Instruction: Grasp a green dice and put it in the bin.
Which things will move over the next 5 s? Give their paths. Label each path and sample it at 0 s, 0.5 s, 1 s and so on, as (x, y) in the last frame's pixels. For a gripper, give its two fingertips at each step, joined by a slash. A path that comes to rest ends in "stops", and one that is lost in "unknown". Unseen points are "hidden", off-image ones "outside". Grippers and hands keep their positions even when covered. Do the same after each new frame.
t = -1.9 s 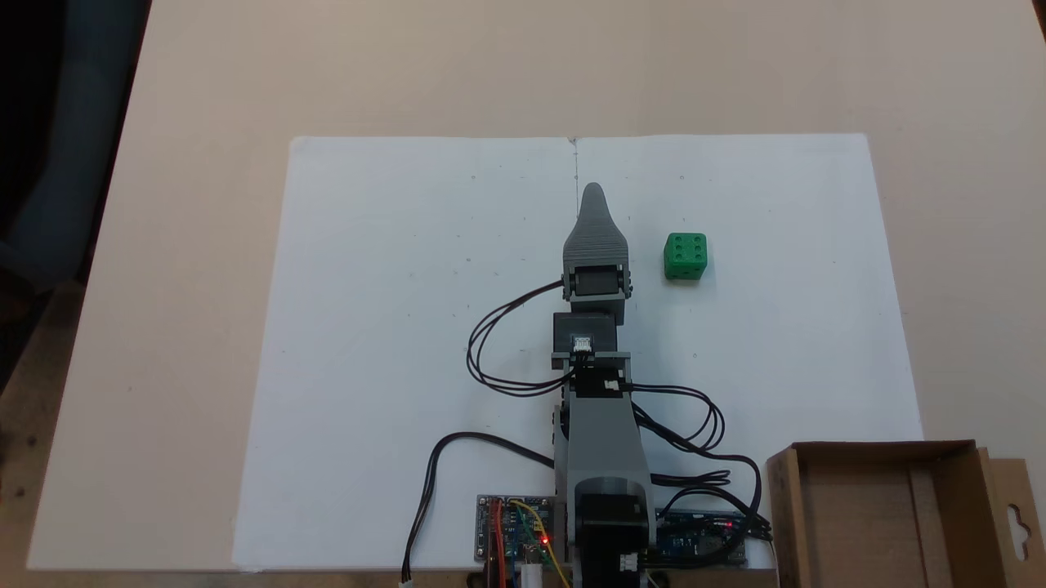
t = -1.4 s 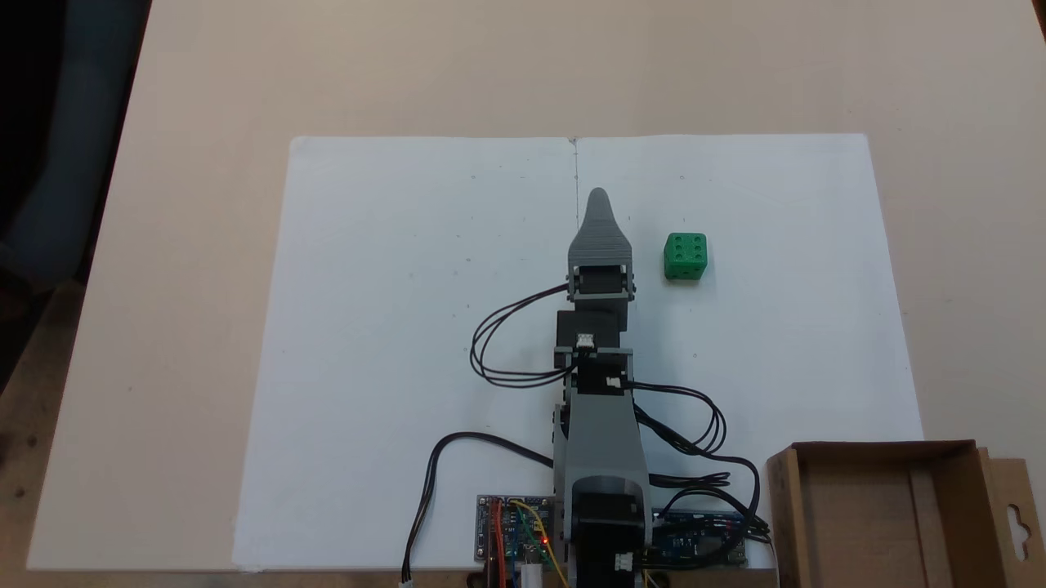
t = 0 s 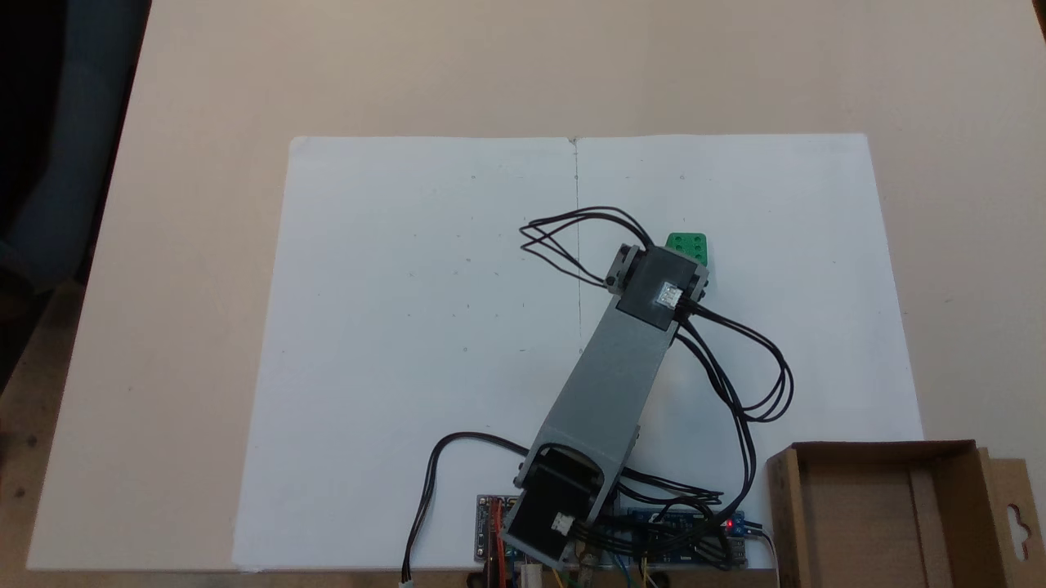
gripper: (707, 172)/(681, 225) (747, 131)/(705, 181) (720, 150)/(678, 192) (720, 141)/(680, 183) (719, 140)/(685, 184) (725, 142)/(691, 185) (724, 155)/(691, 196) (726, 154)/(692, 193) (740, 170)/(701, 204) (745, 163)/(706, 197) (734, 171)/(707, 195)

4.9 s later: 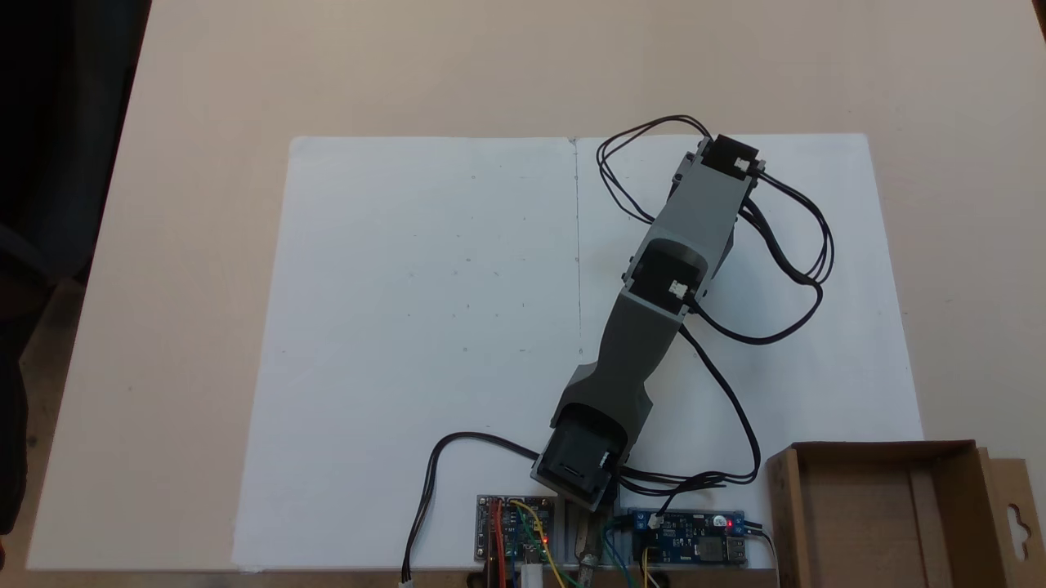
green dice: hidden hidden hidden hidden (926, 474) (895, 482) (866, 493) stops
gripper: (742, 164)/(707, 195) (737, 159)/(716, 178) (903, 130)/(870, 149) outside outside outside outside outside (989, 67)/(923, 124) (792, 38)/(756, 100) (691, 17)/(669, 79)

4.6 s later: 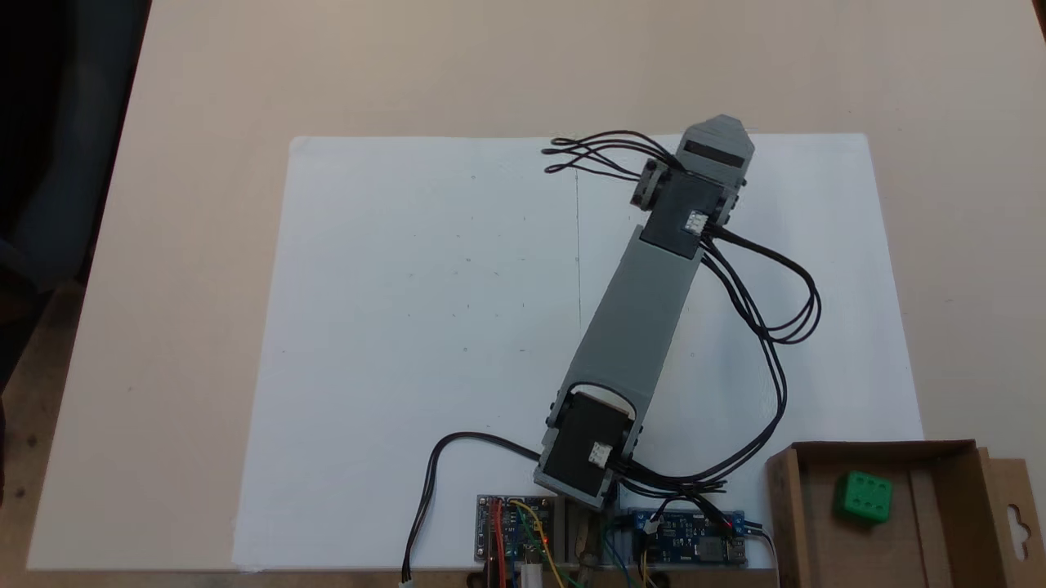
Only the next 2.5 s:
gripper: (764, 25)/(731, 88) (678, 34)/(657, 92) (616, 129)/(605, 175) (606, 180)/(596, 215) (595, 179)/(585, 201) (602, 182)/(591, 192)

